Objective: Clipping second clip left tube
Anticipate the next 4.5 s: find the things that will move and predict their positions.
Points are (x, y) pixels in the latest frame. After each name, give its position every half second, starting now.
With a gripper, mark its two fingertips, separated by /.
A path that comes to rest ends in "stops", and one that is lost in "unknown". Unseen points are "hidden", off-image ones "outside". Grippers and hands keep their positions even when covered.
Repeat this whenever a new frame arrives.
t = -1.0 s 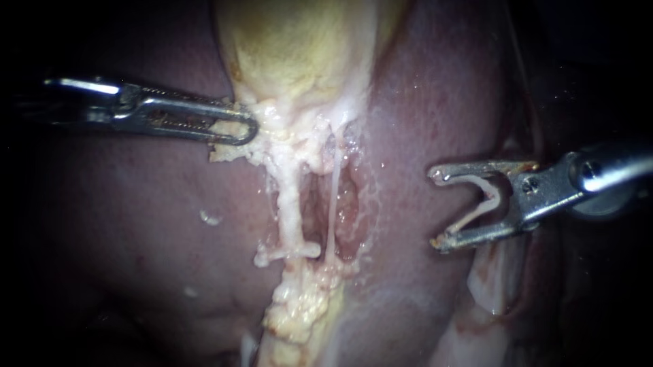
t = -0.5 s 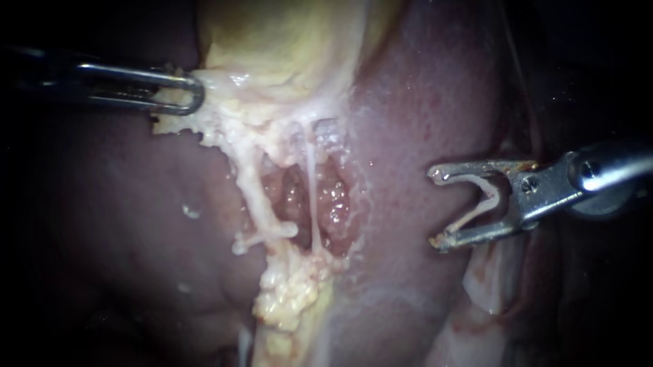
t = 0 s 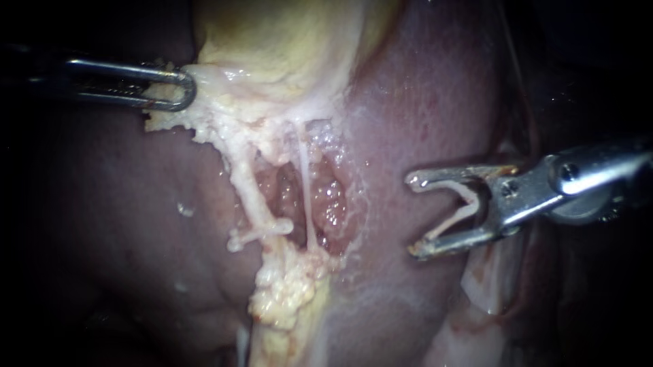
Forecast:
white surgical clip: (450, 210) (354, 226) (321, 225) (326, 224) (298, 226) (283, 243) (267, 260) (255, 273) stops
closed white surgical clip: (260, 233) (262, 236) (264, 236) (264, 236) (264, 236) (261, 248) (258, 260) (256, 269) stops
left gripper: (195, 88)/(191, 95) (198, 91)/(194, 98) (202, 93)/(198, 100) (202, 93)/(198, 100) (204, 93)/(200, 100) (205, 97)/(201, 104) (206, 101)/(202, 108) stops
right gripper: (407, 179)/(411, 252) (317, 204)/(313, 267) (289, 205)/(286, 261) (293, 204)/(291, 258) (268, 207)/(266, 261) (249, 223)/(250, 277) (230, 239)/(234, 294) (214, 254)/(221, 305) (216, 265)/(221, 295) (216, 272)/(221, 290)

